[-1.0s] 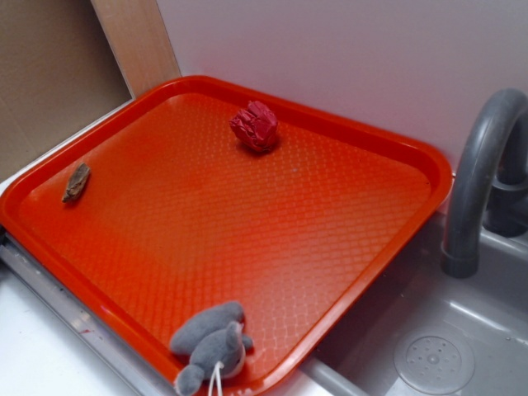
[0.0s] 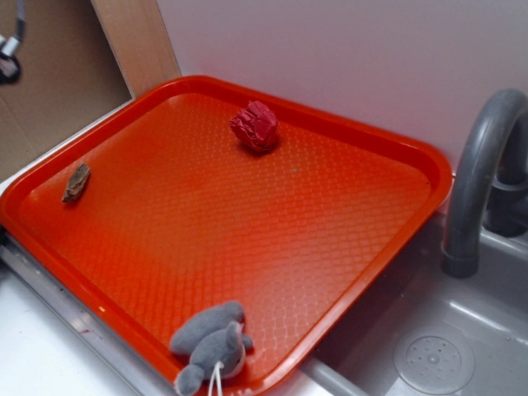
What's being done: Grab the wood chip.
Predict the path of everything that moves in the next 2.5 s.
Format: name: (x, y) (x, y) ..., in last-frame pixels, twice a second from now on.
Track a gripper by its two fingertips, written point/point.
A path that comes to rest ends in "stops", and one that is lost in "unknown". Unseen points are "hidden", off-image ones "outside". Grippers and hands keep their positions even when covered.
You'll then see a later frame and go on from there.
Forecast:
brown wood chip: (77, 182) (77, 182) (77, 182) (74, 179) (59, 163) (48, 85)
robot's right gripper: outside/(4, 87) (29, 152)/(80, 145) (65, 186)/(111, 180) (72, 197)/(107, 194) (65, 179)/(84, 180) (47, 86)/(52, 88)

